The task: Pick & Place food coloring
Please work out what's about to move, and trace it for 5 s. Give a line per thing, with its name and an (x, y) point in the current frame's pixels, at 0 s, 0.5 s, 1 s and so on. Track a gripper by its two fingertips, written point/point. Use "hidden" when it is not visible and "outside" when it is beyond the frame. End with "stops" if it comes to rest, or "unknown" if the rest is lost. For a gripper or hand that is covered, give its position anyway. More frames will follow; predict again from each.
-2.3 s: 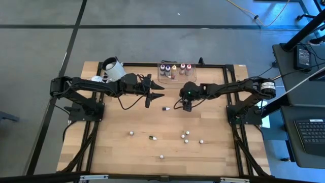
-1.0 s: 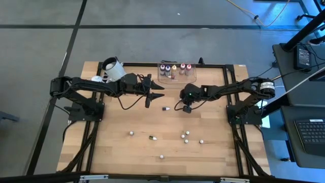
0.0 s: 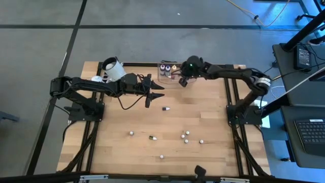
small dark food coloring bottle: (166, 109) (166, 109) (166, 109) (166, 109) (166, 109) (166, 109) (166, 109) (166, 109) (166, 108) (170, 103) (175, 85)
robot's left gripper: (164, 89)/(164, 94) (164, 89)/(164, 94) (164, 89)/(164, 94) (164, 89)/(164, 94) (167, 96)/(166, 102) (171, 106)/(170, 111) (170, 107)/(170, 112) (168, 107)/(168, 111) (165, 107)/(165, 110) (166, 106)/(166, 108) (172, 81)/(172, 83)
robot's right gripper: (179, 74)/(180, 73) (180, 78)/(181, 77) (179, 79)/(181, 76) (181, 77)/(183, 73) (191, 95)/(191, 90) stops

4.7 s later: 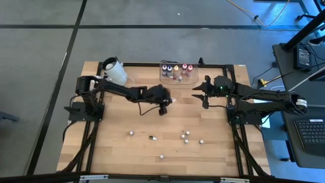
small dark food coloring bottle: (172, 100) (176, 75) hidden hidden hidden hidden hidden hidden (160, 88) hidden hidden
robot's left gripper: (171, 100)/(172, 101) (173, 76)/(174, 78) (171, 75)/(172, 76) (167, 78)/(168, 79) (162, 82)/(163, 83) (162, 82)/(163, 84) (164, 81)/(165, 83) (169, 81)/(170, 82) (170, 77)/(172, 79) (176, 86)/(177, 88) (169, 91)/(169, 93)
robot's right gripper: (192, 95)/(192, 90) (191, 95)/(192, 90) (189, 96)/(190, 90) (188, 96)/(189, 91) (188, 96)/(189, 91) (189, 96)/(189, 91) (188, 96)/(189, 90) (188, 96)/(189, 90) (189, 97)/(189, 92) (196, 118)/(194, 112) (198, 135)/(195, 129)

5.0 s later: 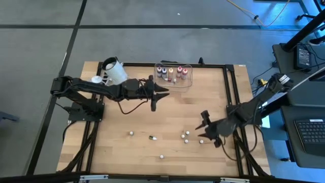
small green food coloring bottle: (187, 133) (187, 133) (187, 133) (187, 133) (187, 133) (187, 133) (187, 120) (185, 98) (180, 79) hidden hidden
robot's right gripper: (198, 135)/(195, 129) (193, 137)/(192, 131) (191, 139)/(189, 133) (189, 136)/(187, 130) (188, 136)/(186, 130) (188, 136)/(186, 130) (187, 134)/(186, 132) (184, 93)/(184, 92) (179, 79)/(179, 78) (173, 81)/(174, 79) (173, 84)/(174, 82)

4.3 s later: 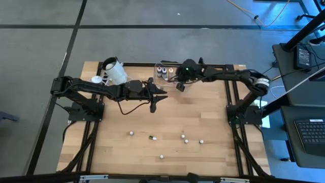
robot's left gripper: (167, 93)/(168, 96) (167, 94)/(167, 96) (167, 94)/(167, 96) (163, 102)/(163, 104) (155, 116)/(155, 118) (155, 109)/(156, 115) (139, 125)/(138, 132) (133, 129)/(132, 137) stops
robot's right gripper: (175, 79)/(176, 77) (173, 84)/(174, 82) (173, 84)/(174, 81) (181, 84)/(182, 81) (187, 92)/(188, 89) stops

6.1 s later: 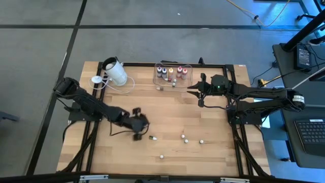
robot's left gripper: (147, 124)/(147, 126) (167, 83)/(168, 84) (170, 78)/(171, 79) (167, 81)/(168, 83) (167, 81)/(168, 82) (166, 81)/(168, 83) (170, 76)/(171, 79) (168, 85)/(169, 89) stops
robot's right gripper: (187, 91)/(187, 88) (187, 91)/(187, 88) (187, 91)/(187, 88) (187, 92)/(188, 89) (187, 92)/(188, 89) (187, 92)/(188, 89) (188, 102)/(188, 98) (198, 125)/(196, 122) (203, 143)/(201, 140) stops

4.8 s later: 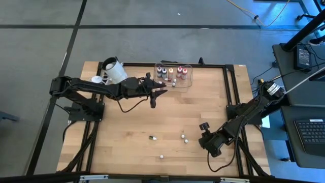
small white-capped food coloring bottle: hidden hidden hidden hidden (189, 118) (181, 86) hidden hidden hidden hidden hidden
robot's right gripper: (202, 143)/(201, 140) (202, 143)/(201, 140) (202, 143)/(201, 140) (201, 142)/(201, 140) (190, 120)/(190, 118) (182, 88)/(182, 86) (181, 80)/(181, 78) stops

